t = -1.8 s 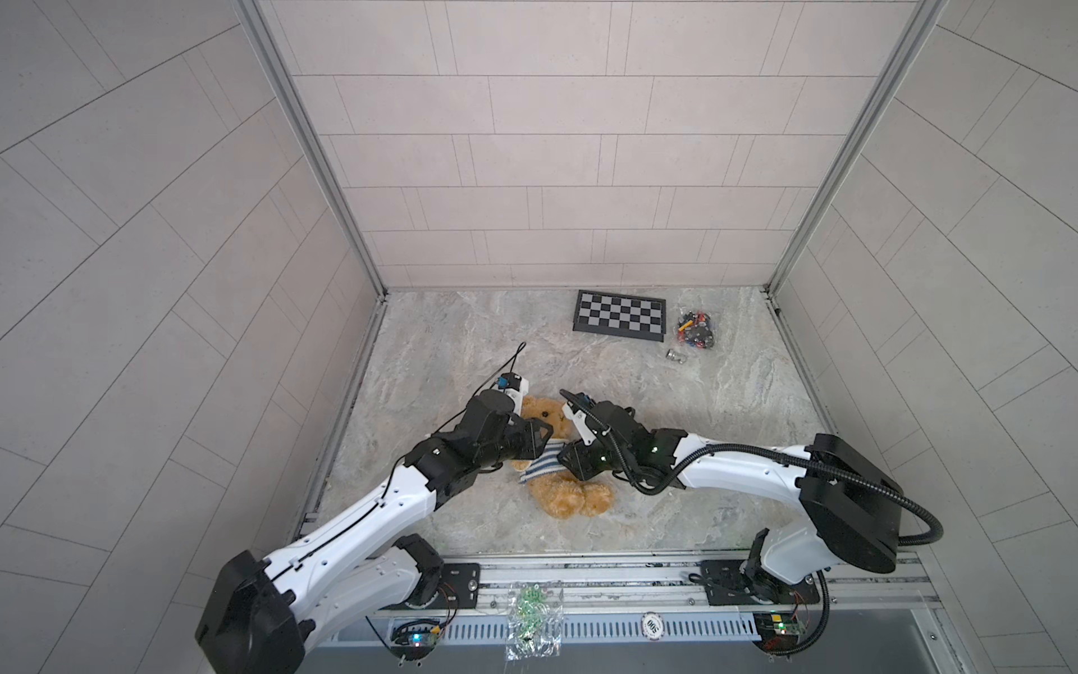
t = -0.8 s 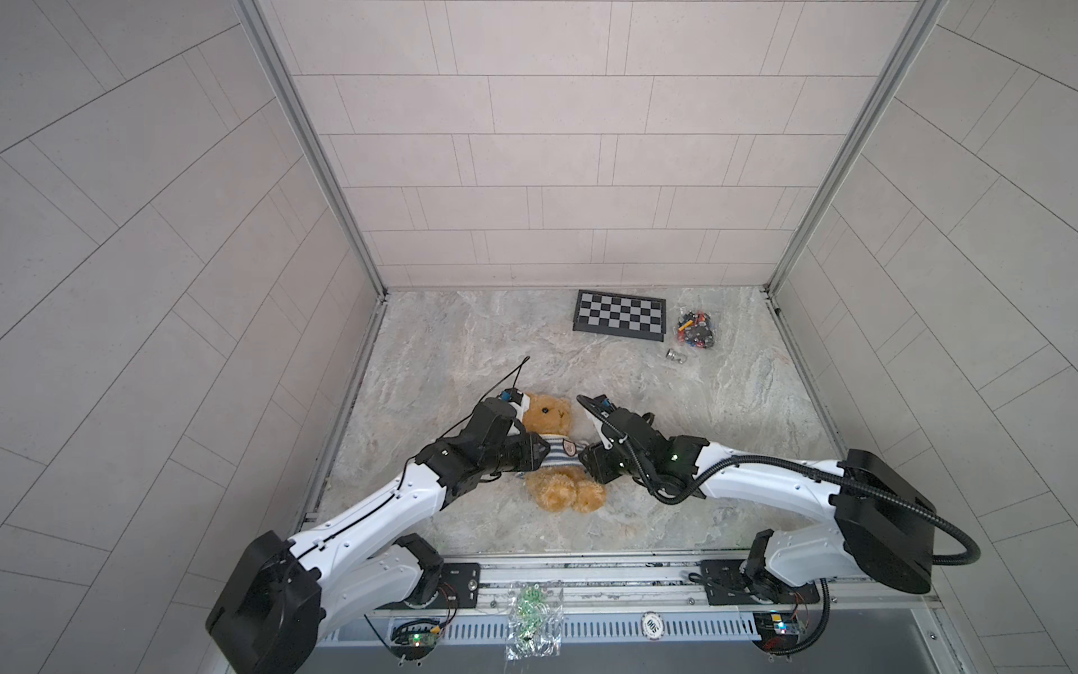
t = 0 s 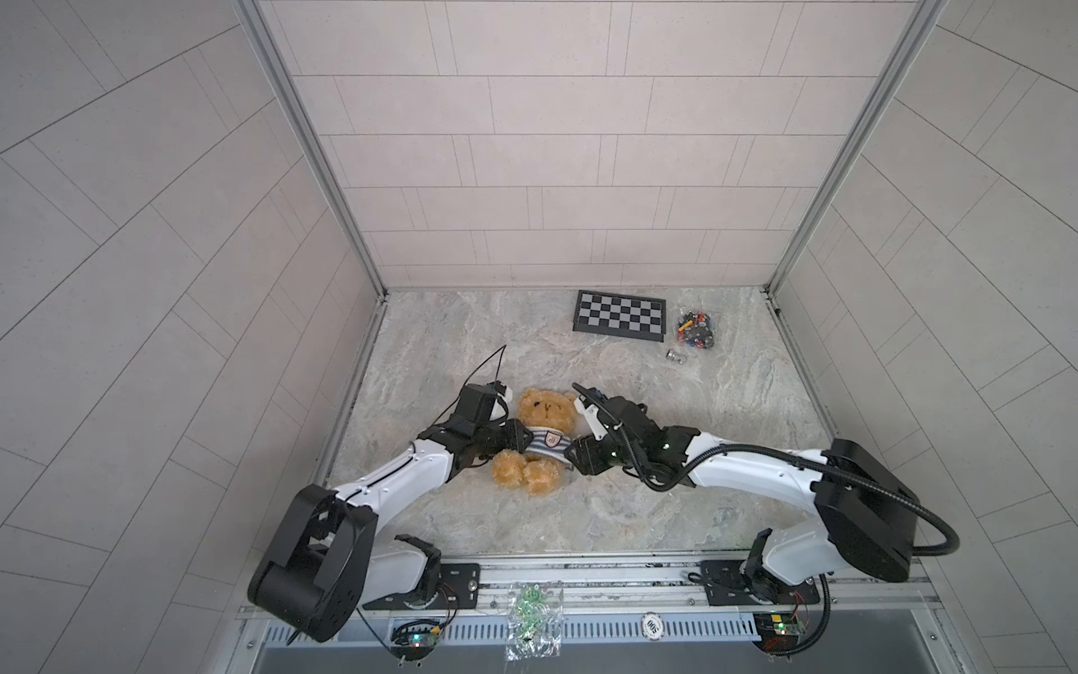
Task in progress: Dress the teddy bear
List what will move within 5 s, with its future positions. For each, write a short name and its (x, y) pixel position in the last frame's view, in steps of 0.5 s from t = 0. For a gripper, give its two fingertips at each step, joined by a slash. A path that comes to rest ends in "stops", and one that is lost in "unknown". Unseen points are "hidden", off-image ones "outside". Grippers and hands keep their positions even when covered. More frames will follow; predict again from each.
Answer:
brown teddy bear: (539, 441) (541, 440) (539, 441) (535, 447) (532, 448) (544, 442) (553, 440) (555, 441) (559, 443) stops
left gripper: (532, 436)/(529, 443) (532, 435)/(529, 441) (531, 431)/(527, 438) (533, 429)/(530, 436) (541, 415)/(538, 427) (560, 432)/(555, 447) (564, 455)/(559, 467) (558, 457)/(554, 466) (551, 455)/(548, 462) stops
right gripper: (564, 450)/(569, 458) (588, 440)/(595, 453) (569, 441)/(573, 450) (562, 451)/(565, 460) (565, 450)/(569, 458) (575, 442)/(579, 451) (579, 440)/(583, 448) (578, 441)/(582, 449) (580, 443)/(583, 452) (586, 443)/(591, 452) (588, 448)/(593, 457)

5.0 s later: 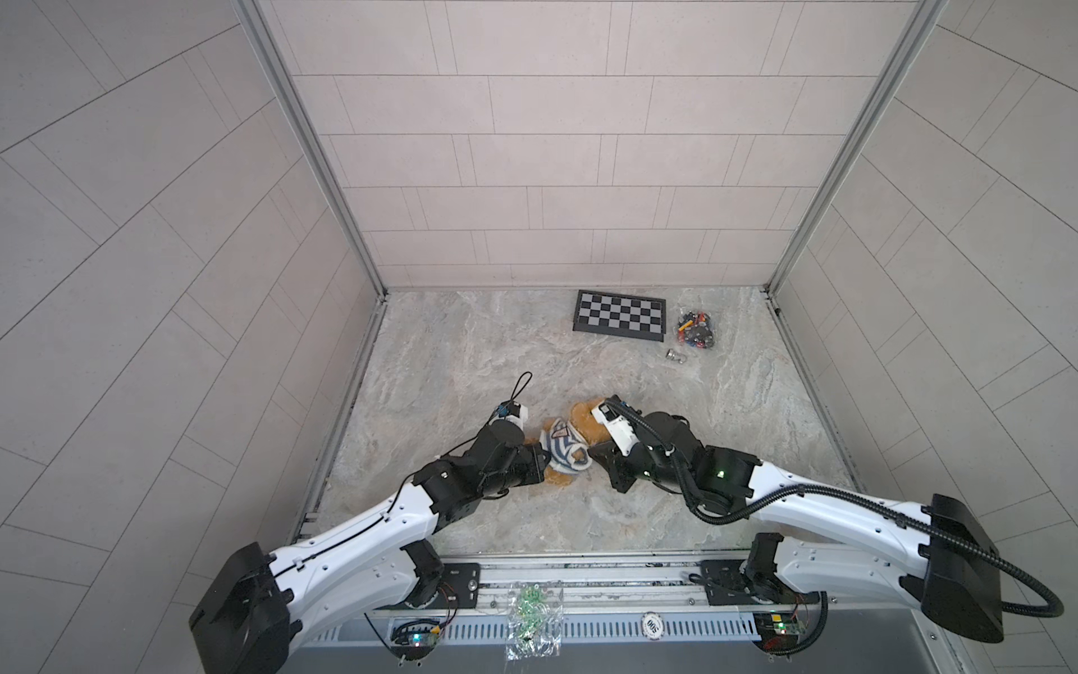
right gripper: (588, 448)/(593, 457) (578, 452)/(583, 460) (574, 448)/(579, 457) (572, 445)/(577, 454) (571, 444)/(576, 453) (578, 450)/(583, 458) (575, 455)/(581, 464) (557, 461)/(563, 469) (554, 457)/(562, 467) (564, 452)/(574, 468) (578, 450)/(583, 458)

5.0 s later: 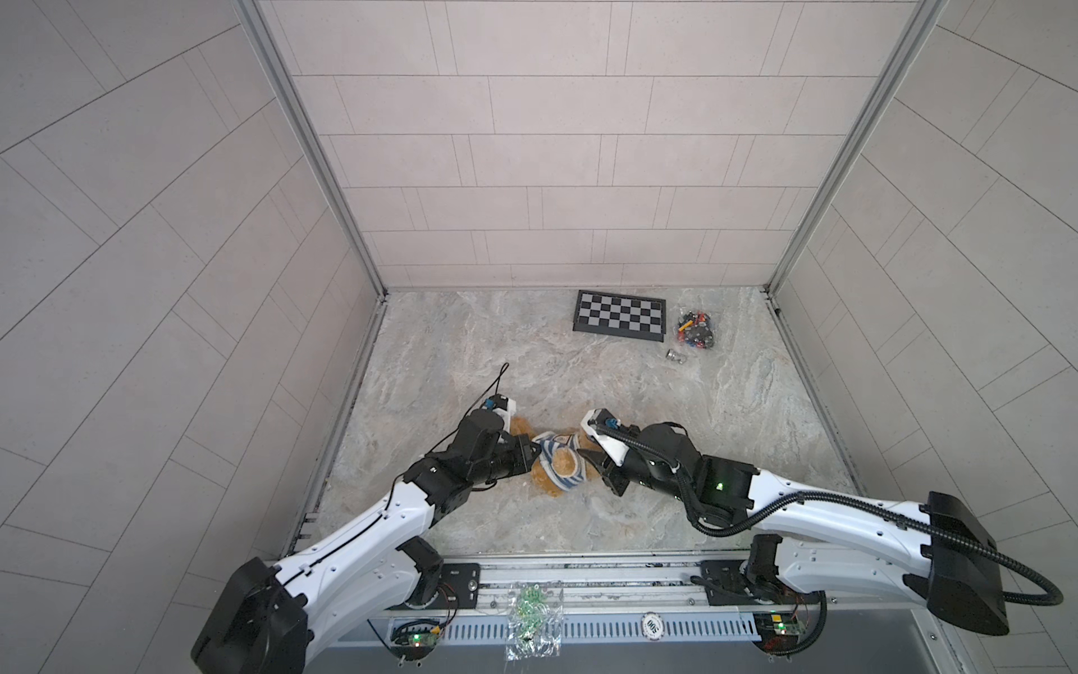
brown teddy bear: (569, 453) (566, 453) (566, 453) (571, 460) (583, 450) (584, 442) (584, 440) (585, 440) (588, 440) (593, 440) (596, 436)
blue and white striped sweater: (561, 458) (558, 457) (559, 458) (564, 465) (573, 453) (570, 445) (569, 442) (570, 443) (573, 446) (578, 442) (583, 436)
left gripper: (541, 447)/(539, 453) (541, 447)/(539, 453) (542, 447)/(541, 453) (542, 447)/(541, 453) (554, 436)/(552, 443) (557, 437)/(555, 445) (562, 438)/(559, 449) (555, 440)/(552, 449) (549, 443)/(548, 450) (555, 437)/(553, 444) (561, 425)/(559, 433)
right gripper: (578, 450)/(583, 458) (554, 465)/(563, 473) (559, 462)/(568, 475) (574, 448)/(583, 462) (584, 431)/(590, 441) (581, 421)/(586, 431) (578, 420)/(583, 430) (585, 416)/(590, 426) (594, 409)/(599, 420) (599, 409)/(607, 422) (610, 420)/(620, 436)

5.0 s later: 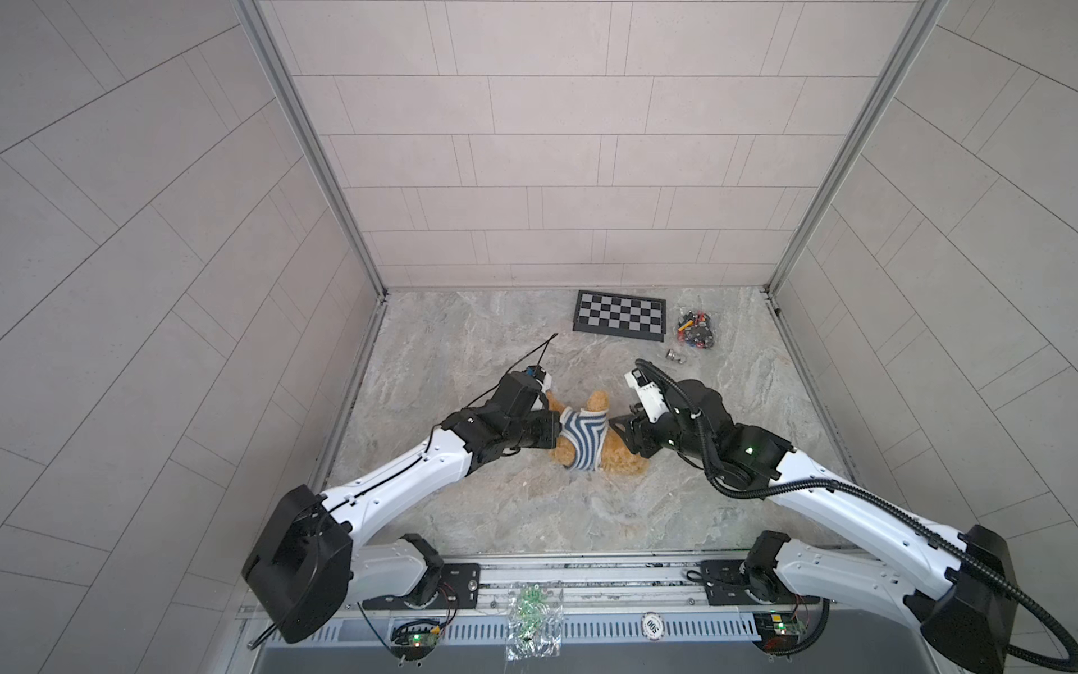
left gripper: (561, 425)/(559, 433) (563, 419)/(562, 428) (566, 413)/(564, 423) (563, 413)/(561, 423) (576, 428)/(573, 438) (568, 431)/(565, 441) (561, 433)/(558, 445) (554, 433)/(551, 445) (564, 438)/(561, 450) (580, 454)/(576, 464) (577, 454)/(574, 464)
right gripper: (610, 420)/(620, 436) (611, 430)/(620, 445) (611, 440)/(620, 453) (620, 433)/(625, 447) stops

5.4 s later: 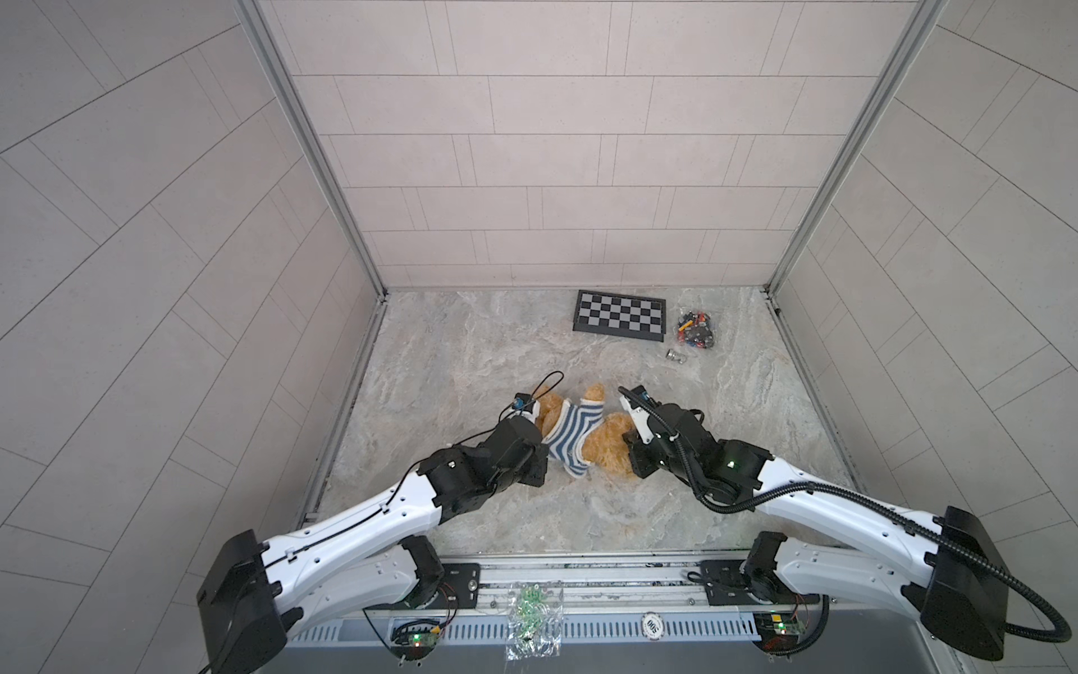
left gripper: (549, 450)/(547, 460) (556, 449)/(554, 459) (564, 447)/(561, 458) (571, 446)/(567, 456) (573, 443)/(569, 453) (573, 440)/(569, 450) (559, 429)/(557, 440) (563, 440)/(560, 450) (568, 451)/(565, 460) (566, 452)/(563, 462) (549, 450)/(546, 460)
right gripper: (623, 435)/(630, 448) (609, 436)/(616, 448) (596, 437)/(601, 447) (590, 437)/(595, 446) (607, 440)/(613, 449) (610, 445)/(617, 457) (618, 435)/(624, 448) (623, 434)/(629, 448) stops

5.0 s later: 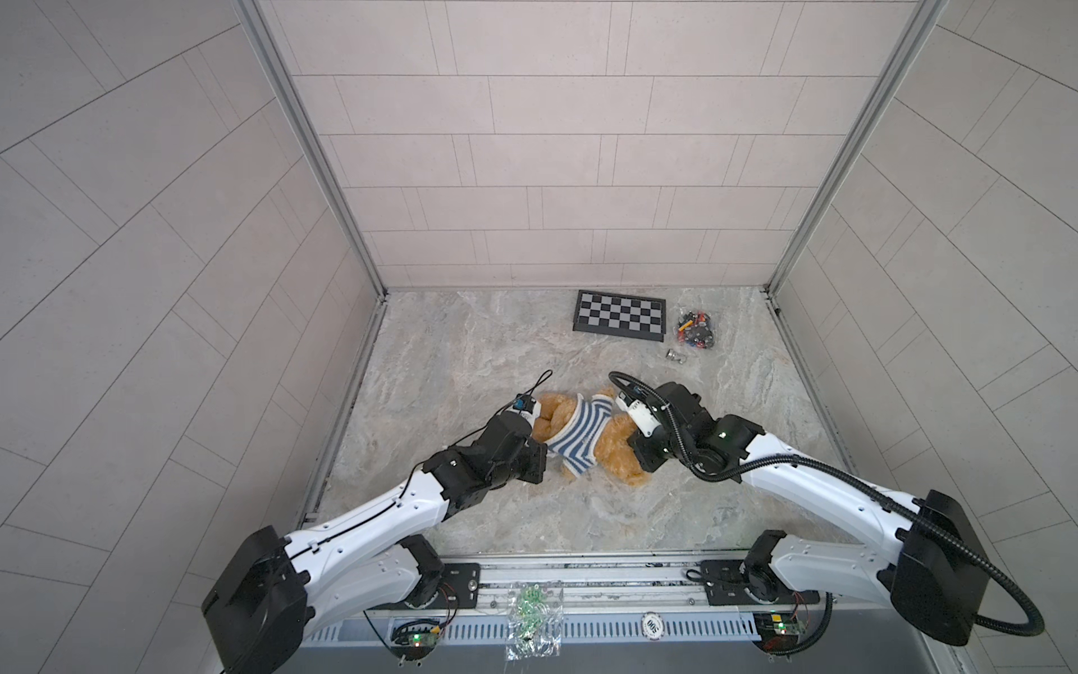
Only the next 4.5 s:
left gripper: (549, 450)/(546, 460) (567, 446)/(564, 454) (578, 442)/(574, 450) (580, 438)/(576, 447) (573, 434)/(569, 445) (573, 444)/(567, 456) (582, 470)/(575, 482) (586, 468)/(581, 480) stops
right gripper: (627, 438)/(633, 452) (621, 440)/(629, 452) (617, 450)/(625, 461) (617, 455)/(625, 466) (622, 447)/(629, 459) (624, 441)/(631, 454) (623, 441)/(630, 453) (622, 440)/(629, 452) (614, 434)/(623, 447) (600, 438)/(608, 450)

